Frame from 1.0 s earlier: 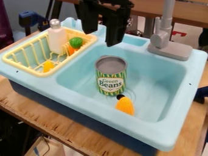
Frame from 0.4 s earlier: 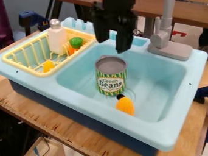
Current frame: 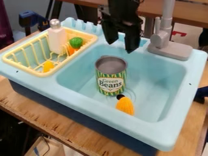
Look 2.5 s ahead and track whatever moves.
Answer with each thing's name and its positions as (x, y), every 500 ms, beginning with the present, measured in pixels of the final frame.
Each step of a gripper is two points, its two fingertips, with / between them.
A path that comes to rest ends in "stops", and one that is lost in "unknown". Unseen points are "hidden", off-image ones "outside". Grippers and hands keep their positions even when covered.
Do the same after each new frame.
green beans can: (111, 76) (111, 76) (109, 78) (103, 82) (97, 87) (93, 90)
black robot gripper: (112, 43)/(131, 52) (113, 49)/(132, 57) (110, 56)/(130, 63) (103, 62)/(123, 70) (96, 68)/(117, 77) (90, 73)/(112, 82)

